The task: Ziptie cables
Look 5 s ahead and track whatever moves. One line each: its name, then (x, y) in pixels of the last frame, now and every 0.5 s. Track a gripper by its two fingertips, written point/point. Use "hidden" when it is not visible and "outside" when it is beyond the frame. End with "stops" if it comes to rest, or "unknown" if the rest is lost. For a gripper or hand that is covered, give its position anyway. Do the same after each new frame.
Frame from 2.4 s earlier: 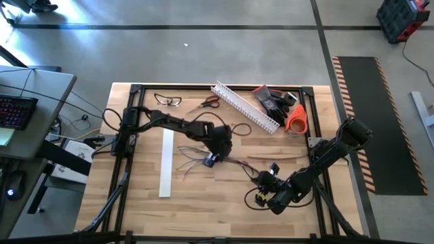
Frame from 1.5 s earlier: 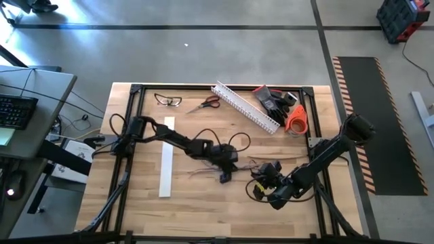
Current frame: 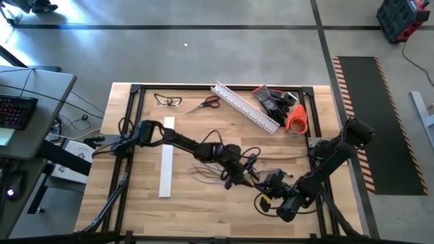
robot's left gripper: (259, 182)/(253, 187) (257, 184)/(254, 186) (255, 185)/(255, 185) (256, 180)/(256, 180) (256, 179)/(256, 179) (255, 179)/(255, 179) (255, 179)/(255, 179) (256, 177)/(256, 177) (257, 173)/(257, 173) (260, 185)/(257, 188) (261, 186)/(259, 188)
robot's right gripper: (254, 186)/(254, 186) (254, 186)/(254, 186) (254, 187)/(254, 187) (259, 192)/(260, 190) (259, 184)/(263, 177) (256, 184)/(257, 179) (256, 182)/(258, 176) (256, 178)/(257, 178) (261, 186)/(261, 186) (259, 184)/(259, 184) (257, 188)/(257, 188)

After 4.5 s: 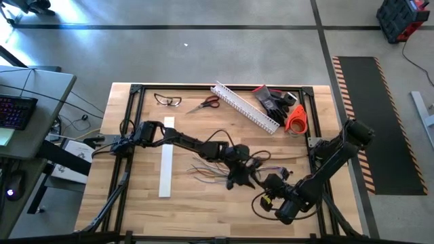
robot's left gripper: (260, 185)/(257, 188) (261, 186)/(259, 188) (259, 186)/(259, 187) (260, 183)/(260, 183) (260, 183)/(260, 183) (260, 182)/(260, 182) (260, 181)/(260, 181) (259, 177)/(259, 177) stops
robot's right gripper: (259, 184)/(259, 184) (257, 188)/(257, 188) (257, 191)/(257, 191) (267, 197)/(268, 189) (263, 187)/(265, 180) (260, 188)/(263, 182) (261, 184)/(261, 184) (269, 194)/(269, 194) (264, 186)/(267, 178) (259, 180)/(261, 177) (264, 187)/(264, 187)

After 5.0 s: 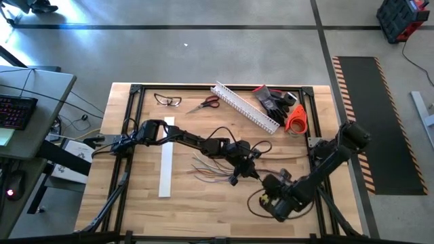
robot's right gripper: (264, 187)/(264, 187) (270, 194)/(270, 194) (259, 187)/(263, 177) (258, 180)/(260, 175) (269, 193)/(269, 193) (271, 194)/(272, 192) (255, 183)/(260, 174) (258, 181)/(259, 180) (268, 192)/(268, 192) (286, 201)/(286, 201) (264, 195)/(268, 184)

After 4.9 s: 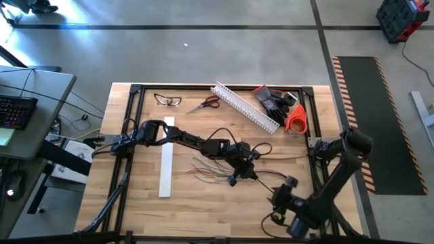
robot's right gripper: (268, 197)/(271, 189) (258, 185)/(261, 178) (258, 183)/(259, 179) (261, 185)/(261, 185) (269, 194)/(269, 194) (284, 209)/(284, 209) (287, 207)/(288, 207) (260, 188)/(266, 179) (257, 184)/(260, 179) (258, 183)/(259, 182) (258, 185)/(258, 185)

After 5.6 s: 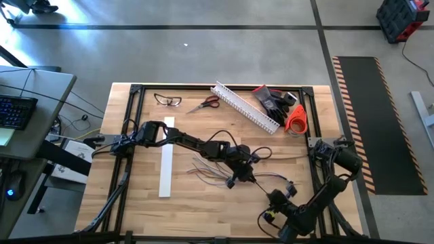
robot's right gripper: (267, 194)/(267, 194) (269, 195)/(269, 195) (269, 195)/(269, 195) (271, 196)/(271, 196) (267, 196)/(271, 189) (257, 187)/(261, 181) (257, 185)/(258, 183) (257, 185)/(257, 185) (266, 195)/(266, 195) (273, 195)/(276, 190) (253, 187)/(257, 179)

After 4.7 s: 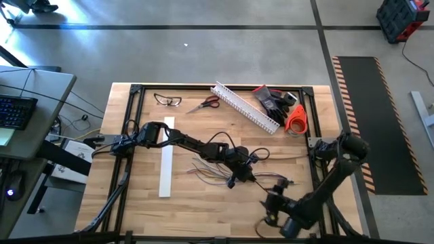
robot's right gripper: (260, 200)/(264, 190) (254, 185)/(256, 180) (256, 184)/(256, 184) (263, 190)/(263, 190) (284, 200)/(284, 200) (283, 198)/(286, 194) (258, 192)/(262, 183) (255, 183)/(257, 180) (257, 183)/(257, 183) stops

